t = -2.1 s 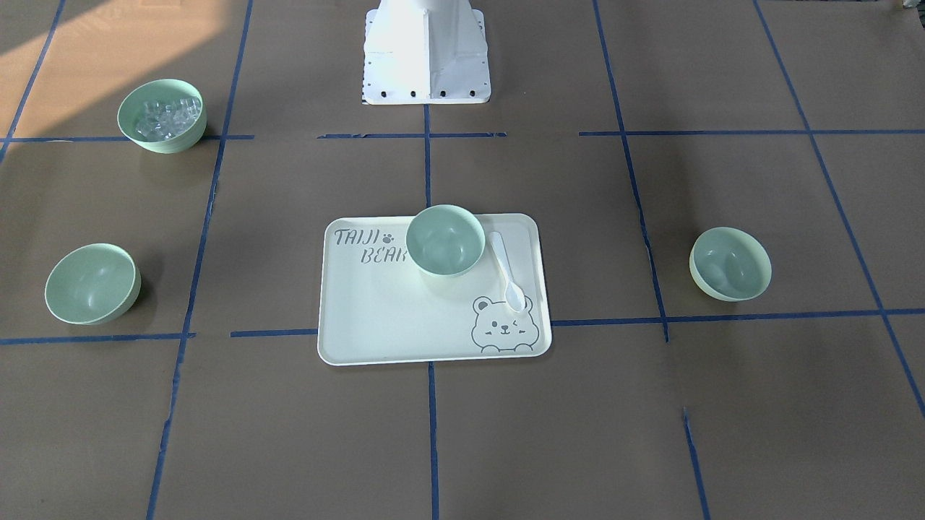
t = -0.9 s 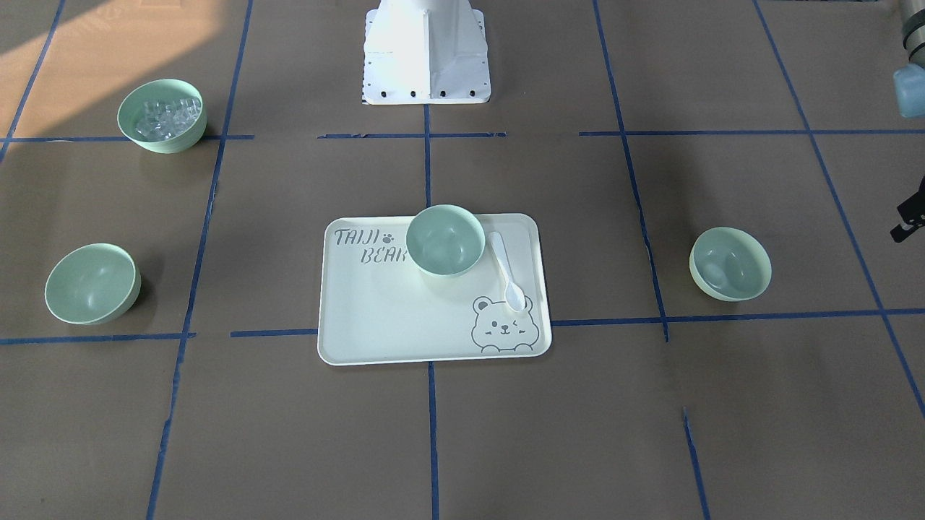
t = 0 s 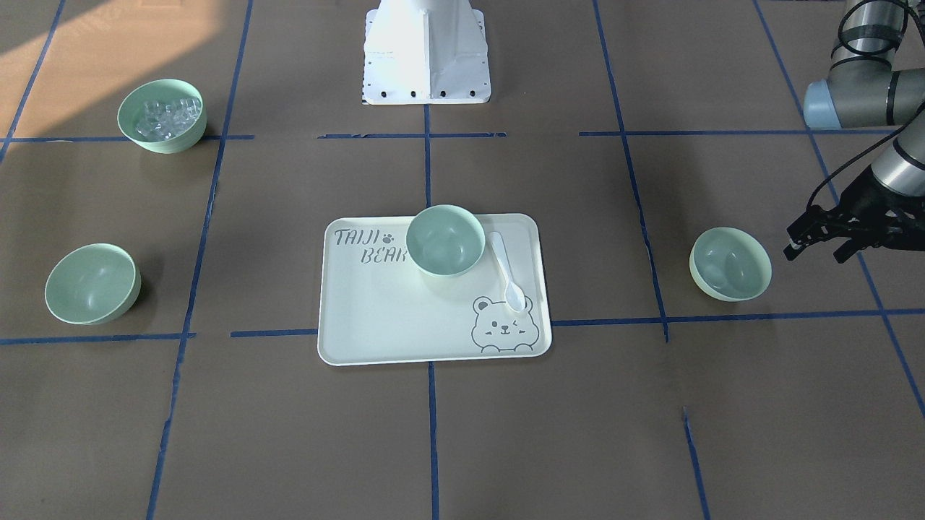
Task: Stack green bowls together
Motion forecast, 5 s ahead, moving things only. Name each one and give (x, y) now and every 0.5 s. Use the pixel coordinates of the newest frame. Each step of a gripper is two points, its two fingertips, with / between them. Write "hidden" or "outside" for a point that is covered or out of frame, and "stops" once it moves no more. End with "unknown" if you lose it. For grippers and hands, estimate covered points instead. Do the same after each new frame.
empty green bowl: (730, 264) (730, 264) (727, 263) (719, 257) (711, 252) (701, 248) (685, 254) (660, 258) (600, 254) (549, 249) (509, 241)
empty green bowl: (92, 285) (92, 285) (92, 285) (92, 285) (92, 285) (92, 285) (92, 285) (95, 283) (107, 273) (115, 268) (118, 268)
robot's left gripper: (833, 260)/(787, 256) (796, 262)/(752, 259) (771, 268)/(743, 266) (752, 262)/(750, 261) (749, 250)/(747, 250) (729, 253)/(727, 253) (711, 260)/(709, 260) (699, 261)/(696, 261) (639, 254)/(636, 254) (559, 249)/(557, 250) (505, 236)/(502, 236)
robot's right gripper: outside outside outside outside (25, 278)/outside (67, 296)/(12, 300) (70, 300)/(21, 303) (71, 297)/(59, 298) (84, 284)/(81, 284) (88, 279)/(86, 280) (95, 279)/(93, 280)

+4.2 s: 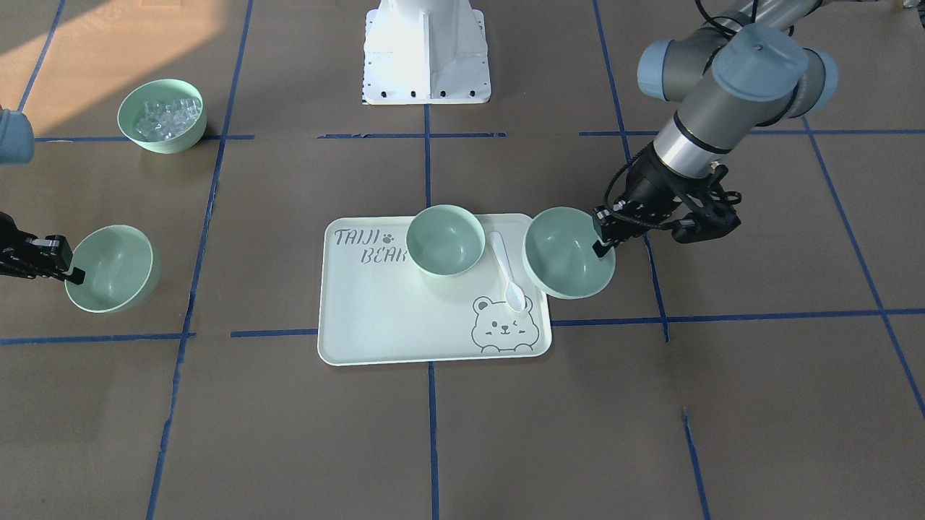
empty green bowl: (569, 253) (529, 245) (489, 237) (448, 229) stops
empty green bowl: (113, 269) (116, 268) (120, 268) (124, 267) (128, 268) (194, 271) (306, 255) (394, 234) (440, 220) (447, 222) (445, 228)
robot's left gripper: (599, 252)/(597, 253) (524, 242)/(521, 242) (494, 231)/(491, 232) (481, 227)/(479, 228) (496, 221)/(464, 224) (525, 228)/(475, 231) (607, 239)/(550, 238) (670, 253)/(610, 250) (687, 258)/(626, 254) stops
robot's right gripper: (85, 280)/(82, 281) (93, 280)/(90, 281) (96, 279)/(93, 280) (96, 280)/(94, 280) (97, 280)/(95, 281) (150, 287)/(147, 288) (285, 267)/(282, 268) (375, 245)/(373, 246) (410, 229)/(407, 230) stops

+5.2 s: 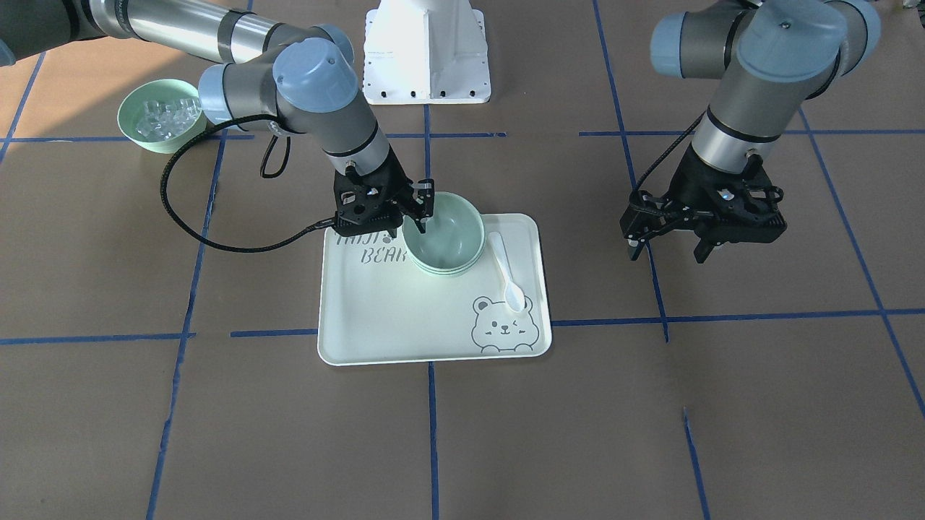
robot's left gripper: (694, 260)/(633, 256) (701, 260)/(640, 256) (768, 265)/(704, 257) (904, 262)/(834, 249) outside/(914, 236) outside outside outside stops
robot's right gripper: (424, 230)/(398, 234) (407, 233)/(355, 240) (324, 222)/(265, 233) (164, 229)/(99, 246) outside outside outside outside outside stops

